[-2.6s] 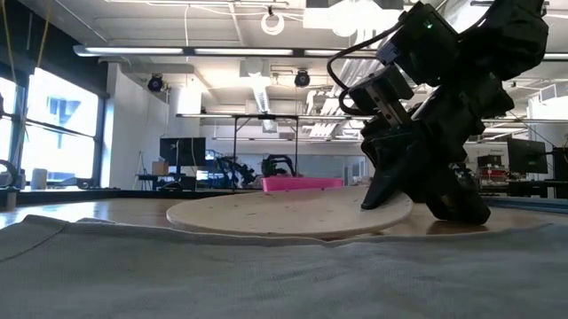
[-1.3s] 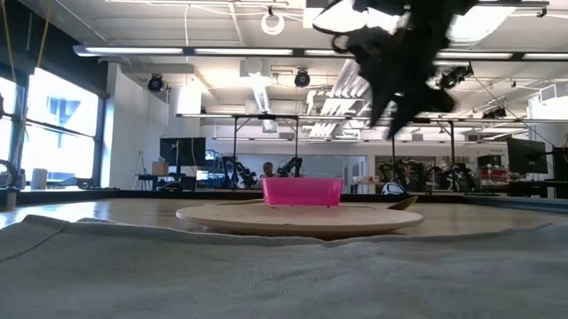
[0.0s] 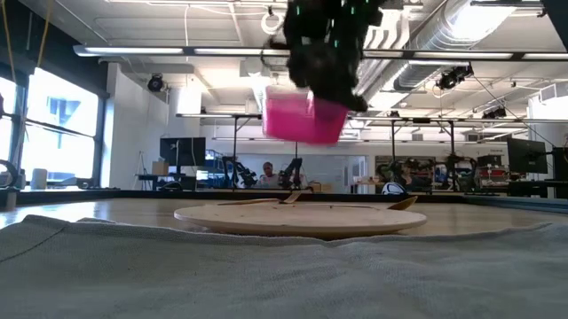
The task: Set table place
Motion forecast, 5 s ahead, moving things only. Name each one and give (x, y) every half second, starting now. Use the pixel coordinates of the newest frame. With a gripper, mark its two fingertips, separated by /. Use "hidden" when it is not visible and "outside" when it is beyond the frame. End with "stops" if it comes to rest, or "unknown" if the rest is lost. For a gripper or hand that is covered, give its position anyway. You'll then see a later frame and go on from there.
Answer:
pink plastic bowl: (304, 116) (307, 143) (310, 169) (308, 161) (305, 193) stops
gold fork: (260, 200) (260, 200) (260, 200) (260, 200) (260, 200) (260, 200) (260, 200) (260, 200) (260, 200) hidden (135, 135)
robot's left gripper: outside outside outside outside outside (219, 9)/(228, 5) (240, 154)/(253, 153) (253, 190)/(268, 191) (258, 205)/(264, 205) (231, 120)/(231, 120) (124, 123)/(124, 123)
robot's right gripper: (320, 133)/(320, 133) (334, 152)/(334, 152) (338, 181)/(338, 181) (332, 183)/(333, 183) (324, 183)/(331, 189) (346, 117)/(356, 126) (411, 49)/(418, 58) (429, 44)/(434, 52) (431, 44)/(434, 52) (420, 53)/(421, 58) (393, 50)/(394, 54)

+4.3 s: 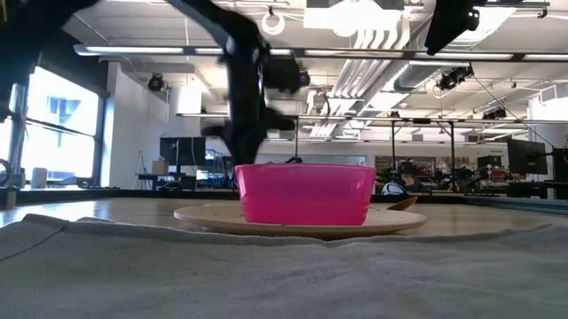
gold fork: hidden (176, 102) (103, 174) (145, 205) (155, 211) stops
gold spoon: (357, 206) (357, 206) (357, 206) (357, 206) (357, 206) (357, 206) (357, 206) (357, 206) (354, 206) (338, 192) (318, 158)
robot's left gripper: (247, 177)/(247, 177) (188, 87)/(188, 87) (104, 188)/(104, 188) (154, 217)/(154, 217) (144, 219)/(145, 218) (125, 209)/(152, 210) (190, 91)/(213, 95) (231, 100)/(246, 103) (241, 102)/(254, 104) (241, 102)/(254, 104) (247, 91)/(258, 91)
robot's right gripper: (427, 49)/(429, 55) (397, 49)/(399, 53) (391, 53)/(393, 57) (393, 55)/(395, 59) (393, 55)/(395, 59) (394, 55)/(396, 60) (429, 130)/(435, 137) (419, 177)/(431, 188) (398, 191)/(410, 202) (385, 207)/(392, 214) (369, 165)/(369, 165)

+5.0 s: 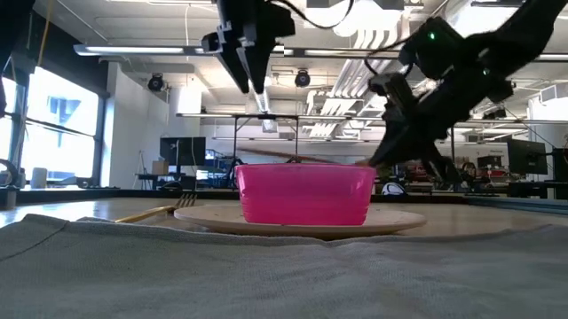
gold spoon: (314, 159) (349, 131) (342, 92) (329, 63) (325, 62) hidden hidden hidden hidden hidden hidden
robot's left gripper: (246, 93)/(258, 94) (280, 46)/(281, 25) (308, 50)/(308, 27) (336, 60)/(336, 34) (340, 66)/(341, 63) (347, 62)/(347, 61) (376, 4)/(376, 4) outside stops
robot's right gripper: (369, 169)/(369, 170) (397, 91)/(397, 91) (378, 64)/(378, 64) (360, 42)/(360, 42) (357, 36)/(357, 36) (366, 22)/(366, 24) outside/(411, 2) (362, 8)/(368, 21) (348, 14)/(353, 26) (377, 15)/(382, 25) (346, 11)/(349, 23)

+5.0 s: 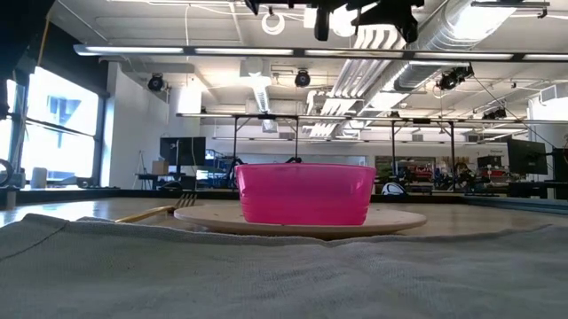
gold spoon: hidden hidden hidden (420, 64) (403, 75) (390, 92) (398, 136) (391, 144) (388, 153) (394, 164) (389, 168)
robot's left gripper: outside outside outside (258, 26)/(266, 13) (201, 27)/(210, 21) (198, 29)/(203, 23) (197, 29)/(202, 23) (201, 28)/(207, 22) stops
robot's right gripper: (345, 9)/(349, 22) (345, 21)/(345, 22) (398, 63)/(398, 63) (441, 84)/(441, 84) (482, 91)/(482, 91) (493, 104)/(493, 104) (479, 144)/(479, 144) (471, 153)/(471, 153) (470, 159)/(470, 159) (485, 174)/(484, 174) (480, 165)/(475, 170)

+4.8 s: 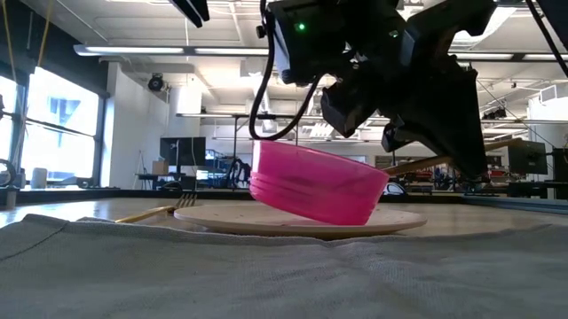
pink plastic bowl: (317, 183) (308, 191) (303, 195) stops
gold spoon: (398, 168) (378, 167) (368, 166) stops
robot's left gripper: (201, 28)/(207, 22) (204, 27)/(209, 21) (198, 55)/(201, 44) (170, 74)/(170, 73) (163, 105)/(163, 105) (160, 116)/(160, 116) (160, 116)/(160, 116) (160, 116)/(160, 116) (160, 121)/(160, 121) stops
robot's right gripper: (484, 173)/(482, 174) (464, 143)/(457, 151) (391, 52)/(392, 55) (420, 28)/(420, 28) (439, 56)/(439, 56) (432, 88)/(432, 88) (430, 101)/(430, 101) (414, 104)/(414, 104) (336, 142)/(336, 142) (305, 181)/(305, 181) (307, 202)/(307, 202)

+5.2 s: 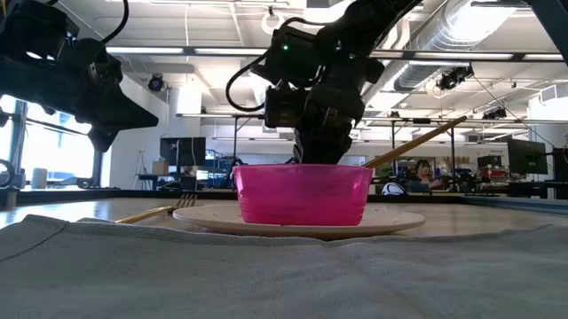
round wooden plate: (299, 220) (297, 217) (291, 209) (289, 222) (289, 222) (289, 222) (290, 220) (295, 216) stops
pink plastic bowl: (303, 195) (301, 191) (297, 181) (292, 196) (292, 196) (292, 196) (294, 194) stops
gold spoon: (368, 166) (369, 163) (371, 158) (365, 163) (365, 163) (365, 163) (359, 166) stops
robot's right gripper: (300, 202)/(300, 202) (296, 206)/(296, 206) (309, 208)/(309, 208) (299, 184)/(299, 184) (309, 202)/(309, 202) (304, 207)/(304, 207) (301, 206)/(301, 206) (306, 200)/(306, 200) (336, 132)/(336, 132) (408, 105)/(408, 105) (427, 108)/(427, 108)

